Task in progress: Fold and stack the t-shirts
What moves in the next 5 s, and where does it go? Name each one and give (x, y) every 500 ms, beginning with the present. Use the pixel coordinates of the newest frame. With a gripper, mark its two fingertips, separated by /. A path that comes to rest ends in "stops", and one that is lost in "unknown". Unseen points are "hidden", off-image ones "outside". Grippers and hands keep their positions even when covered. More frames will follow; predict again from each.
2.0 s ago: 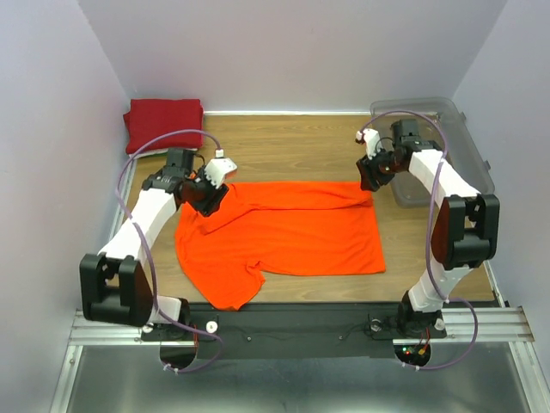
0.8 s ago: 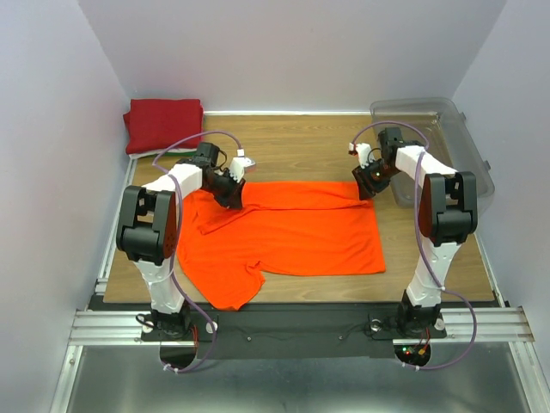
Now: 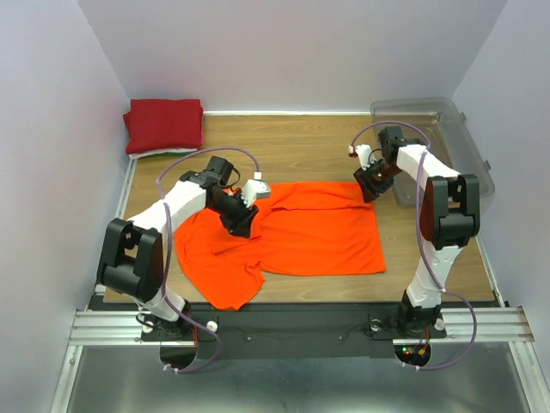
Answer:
robot's left gripper: (245, 228)/(249, 236) (192, 191)/(202, 195) (194, 189)/(204, 190) (186, 187)/(186, 187) (179, 186)/(185, 186) (217, 194)/(226, 202) (237, 216)/(246, 224) (240, 214)/(249, 223) (242, 221)/(242, 222) (238, 223)/(238, 223) (236, 228)/(236, 228)
robot's right gripper: (365, 202)/(372, 196) (368, 209)/(375, 202) (358, 185)/(366, 179) (355, 190)/(363, 184) (348, 181)/(359, 174) (359, 196)/(367, 188) (358, 208)/(365, 199) (358, 210)/(361, 205) (361, 209)/(361, 209) (364, 206)/(364, 206) (366, 203)/(366, 203)

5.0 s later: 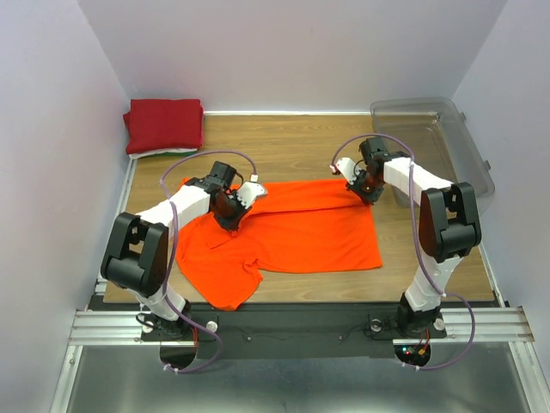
orange t-shirt: (268, 233) (268, 234) (268, 234) (265, 220) (263, 214) (262, 209) (262, 208) (262, 208) (262, 208) (261, 211) (262, 202)
robot's left gripper: (236, 228)/(236, 228) (232, 230)/(235, 236) (198, 193)/(203, 195) (185, 188)/(188, 189) (183, 173)/(191, 175) (181, 191)/(190, 200) (196, 250)/(201, 262) (193, 248)/(198, 260) (190, 253)/(193, 266) (188, 258)/(188, 258) (182, 226)/(182, 226)
robot's right gripper: (366, 203)/(366, 203) (362, 210)/(368, 200) (344, 181)/(348, 177) (344, 178)/(349, 175) (335, 169)/(347, 161) (355, 197)/(363, 186) (367, 239)/(371, 228) (365, 241)/(368, 231) (367, 233)/(367, 233) (373, 232)/(373, 232) (375, 211)/(375, 211)

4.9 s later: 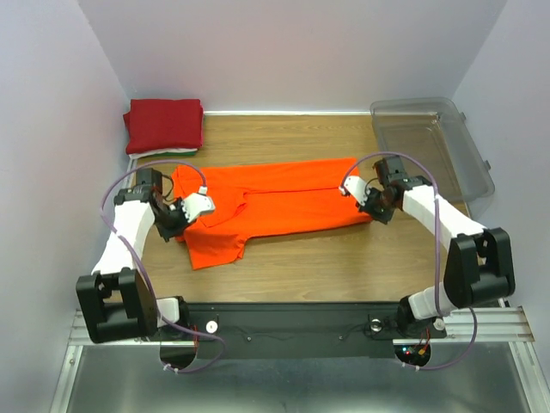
orange t-shirt: (261, 204) (265, 194) (266, 190) (266, 190) (267, 195) (267, 201) stops
robot's left gripper: (181, 234)/(181, 234) (184, 197)/(184, 197) (182, 184)/(188, 190) (178, 209)/(186, 216) (182, 224)/(182, 224) (172, 219)/(178, 226) (192, 246)/(197, 255) (197, 243)/(202, 248) (204, 240)/(204, 240) (208, 191)/(208, 191) (210, 169)/(210, 169)
robot's right gripper: (377, 218)/(377, 218) (369, 185)/(369, 185) (360, 184)/(367, 172) (359, 194)/(367, 187) (363, 196)/(363, 196) (358, 204)/(366, 198) (282, 217)/(288, 213) (245, 236)/(252, 233) (243, 233)/(249, 230) (296, 186)/(307, 182) (338, 203)/(342, 201)

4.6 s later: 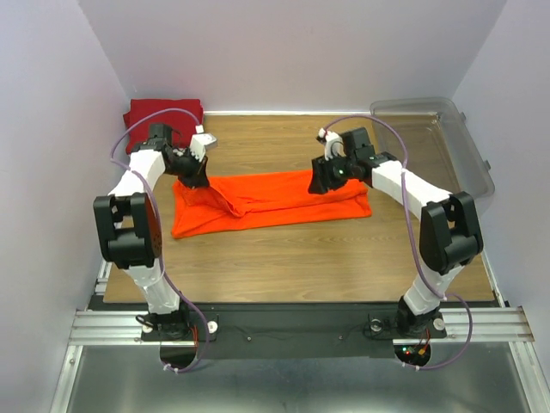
robot's left gripper: (209, 185)/(209, 185) (208, 170)/(208, 170) (200, 176)/(200, 176) (201, 176)/(201, 176) (204, 176)/(204, 176) (206, 176)/(206, 176) (206, 175)/(206, 175) (207, 175)/(207, 175) (202, 176)/(202, 176) (204, 208)/(204, 208) (203, 211)/(206, 213)
robot's right gripper: (308, 192)/(318, 186) (342, 201)/(345, 200) (341, 199)/(343, 198) (333, 188)/(340, 184) (260, 159)/(267, 154) (236, 185)/(243, 181) (228, 184)/(235, 180) (231, 189)/(231, 189) (234, 182)/(234, 182) (237, 187)/(237, 187) (242, 181)/(247, 177)

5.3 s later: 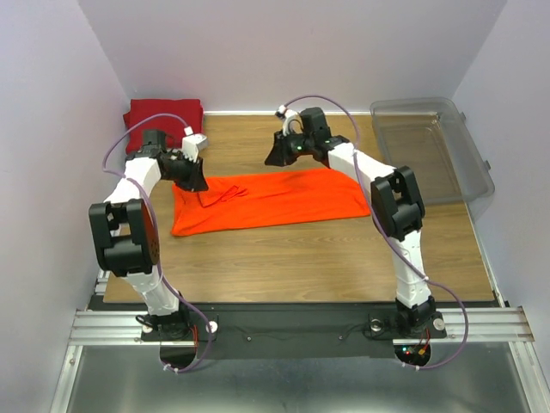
orange t-shirt: (267, 200) (267, 200) (267, 200) (280, 229) (285, 212) (280, 212) (276, 216) (275, 213) (278, 198) (281, 188) (281, 187)
robot's left gripper: (208, 188)/(209, 188) (231, 195)/(231, 195) (216, 189)/(220, 192) (207, 206)/(211, 208) (248, 146)/(251, 147) (245, 141)/(249, 143) (252, 175)/(256, 176) (257, 173)/(260, 173) (259, 154)/(262, 155) (255, 148)/(262, 151) (229, 123)/(241, 137)
robot's right gripper: (264, 163)/(266, 162) (308, 170)/(309, 169) (330, 184)/(332, 184) (341, 244)/(342, 243) (331, 234)/(333, 231) (307, 257)/(308, 256) (285, 218)/(287, 216) (280, 181)/(283, 180) (286, 159)/(290, 158) (280, 155)/(288, 154) (303, 151)/(314, 134)

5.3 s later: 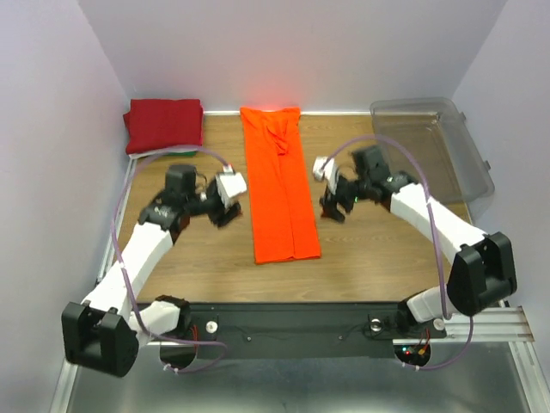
orange t-shirt: (281, 187) (281, 187) (281, 187) (281, 187) (277, 187) (277, 194) (277, 188) (275, 179) stops
robot's left gripper: (235, 195)/(243, 211) (260, 253)/(261, 269) (263, 255)/(263, 270) (267, 258)/(267, 258) (268, 255)/(268, 255) (263, 256)/(263, 256) (258, 210)/(258, 210) (253, 185)/(253, 185) (243, 164)/(246, 178) (252, 222)/(252, 237) (252, 220)/(253, 234)
robot's right gripper: (320, 216)/(325, 197) (321, 263)/(318, 245) (315, 259)/(312, 249) (313, 256)/(313, 256) (309, 244)/(309, 244) (313, 253)/(313, 253) (306, 206)/(306, 206) (299, 183)/(299, 183) (306, 182)/(309, 173) (302, 229)/(302, 222) (300, 229)/(300, 222)

